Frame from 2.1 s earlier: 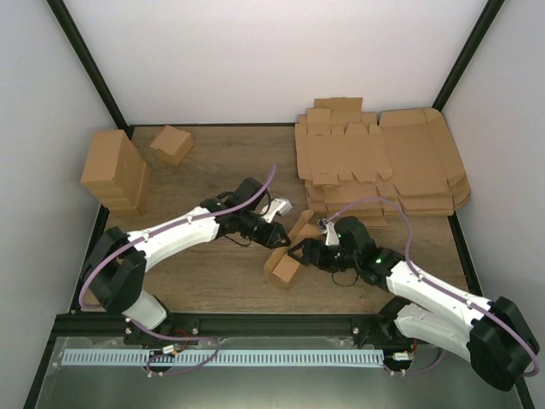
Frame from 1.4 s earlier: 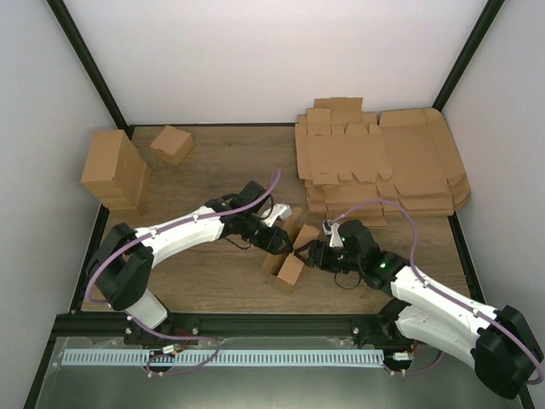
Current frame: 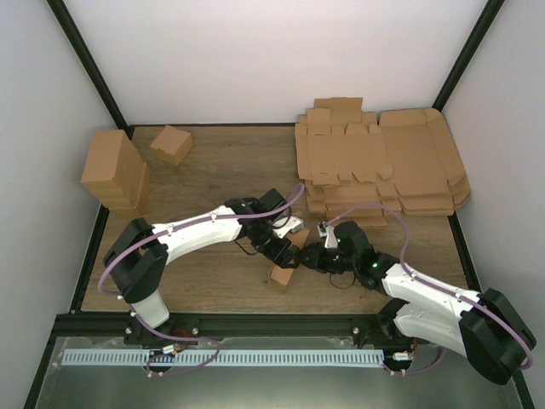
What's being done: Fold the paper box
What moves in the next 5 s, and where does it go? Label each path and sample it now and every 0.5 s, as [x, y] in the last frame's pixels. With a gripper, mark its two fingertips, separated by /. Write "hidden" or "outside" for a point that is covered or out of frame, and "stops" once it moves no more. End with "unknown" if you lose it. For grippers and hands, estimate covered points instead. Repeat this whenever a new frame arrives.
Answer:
brown cardboard box: [288, 257] [287, 257] [286, 257] [282, 259] [274, 269] [272, 271] stops
robot's left gripper: [280, 255]/[297, 266] [279, 256]/[293, 265] [279, 257]/[291, 267] [275, 261]/[285, 272] [266, 269]/[275, 280] [266, 268]/[275, 279] [265, 267]/[274, 279] [265, 253]/[281, 271] [268, 248]/[285, 264] [269, 251]/[287, 267] [268, 250]/[289, 271]
robot's right gripper: [294, 256]/[298, 258] [293, 257]/[299, 259] [309, 236]/[319, 238] [306, 227]/[320, 221] [295, 227]/[307, 213] [290, 232]/[295, 220] [288, 232]/[289, 229] [291, 233]/[291, 233] [292, 237]/[292, 237] stops

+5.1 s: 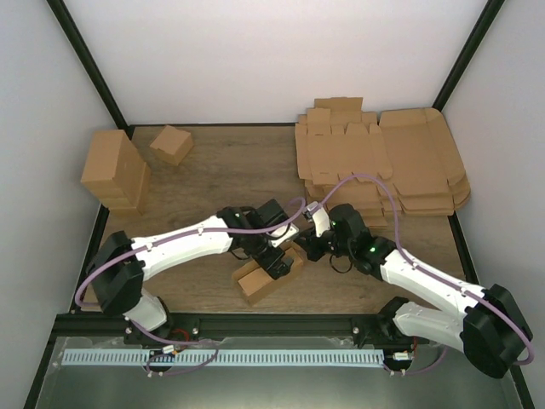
robot's left gripper: [267, 251]/[288, 272] [265, 254]/[285, 277] [265, 255]/[282, 272] [266, 255]/[281, 270] [267, 256]/[280, 270] [269, 257]/[281, 269] [269, 256]/[281, 270] [270, 256]/[281, 269] [272, 254]/[282, 268] [273, 247]/[285, 267] [275, 232]/[295, 260]
robot's right gripper: [293, 238]/[294, 238] [295, 240]/[295, 239] [295, 242]/[295, 242] [295, 245]/[296, 244] [297, 246]/[297, 246] [295, 248]/[296, 248] [297, 248]/[298, 247] [297, 252]/[301, 250] [298, 256]/[309, 253] [311, 242]/[323, 243] [310, 242]/[324, 244]

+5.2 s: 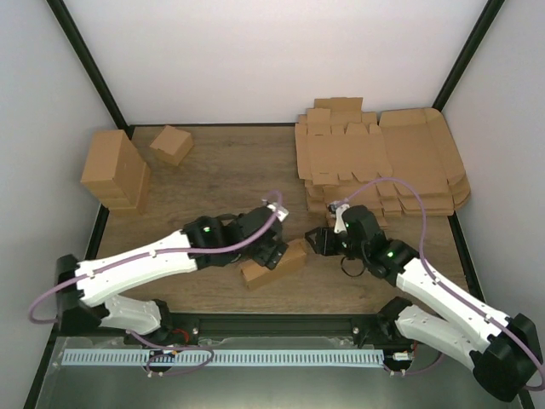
brown cardboard box: [274, 264] [274, 264] [274, 264] [274, 265] [277, 268] [290, 269] [301, 267] [304, 263] [304, 258] stops
robot's left gripper: [257, 228]/[283, 247] [228, 269]/[245, 270] [234, 273]/[247, 274] [235, 275]/[243, 276] [241, 273]/[241, 273] [252, 266]/[252, 266] [266, 254]/[266, 254] stops
robot's right gripper: [306, 235]/[320, 234] [292, 222]/[309, 218] [287, 225]/[303, 220] [282, 229]/[298, 225] [277, 232]/[292, 229] [285, 231]/[301, 227] [297, 228]/[314, 220] [303, 252]/[305, 251] [300, 264]/[300, 264] [302, 254]/[302, 254] [302, 249]/[302, 249]

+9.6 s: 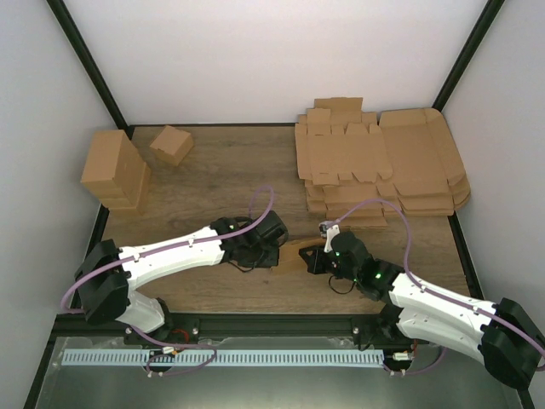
brown cardboard box: [302, 255] [302, 255] [302, 255] [302, 255] [304, 255] [305, 255] [305, 254] [306, 254] [306, 254] [298, 252] [283, 249]
robot's left gripper: [270, 258]/[270, 258] [272, 260]/[273, 260] [259, 258]/[277, 258] [270, 236]/[282, 238] [282, 234]/[292, 240] [281, 231]/[293, 239] [277, 228]/[300, 247] [287, 235]/[303, 261] [290, 242]/[302, 264] [277, 243]/[286, 261] [259, 240]/[268, 254]
robot's right gripper: [300, 252]/[301, 252] [301, 252]/[301, 252] [301, 252]/[302, 252] [302, 252]/[302, 252] [301, 253]/[305, 253] [304, 245]/[311, 244] [342, 210]/[352, 211] [345, 218]/[353, 222] [345, 219]/[353, 222] [339, 220]/[347, 223] [313, 223]/[322, 217]

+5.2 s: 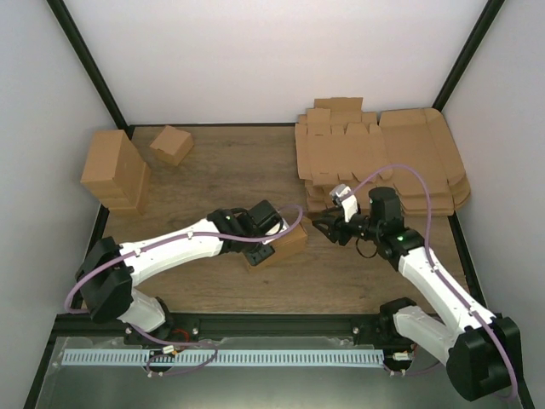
robot's left gripper: [258, 239]/[267, 253] [260, 242]/[269, 256] [260, 242]/[269, 256] [260, 242]/[269, 255] [261, 241]/[269, 254] [264, 241]/[272, 254] [264, 241]/[272, 254] [264, 241]/[272, 254] [264, 241]/[272, 254] [263, 240]/[273, 256] [261, 233]/[278, 261]
robot's right gripper: [313, 223]/[322, 213] [308, 225]/[314, 218] [304, 228]/[309, 222] [306, 226]/[307, 225] [306, 225]/[307, 225] [308, 224]/[308, 224] [309, 224]/[309, 224] [308, 226]/[308, 226] [311, 228]/[312, 228] [310, 231]/[313, 231] [306, 232]/[318, 230]

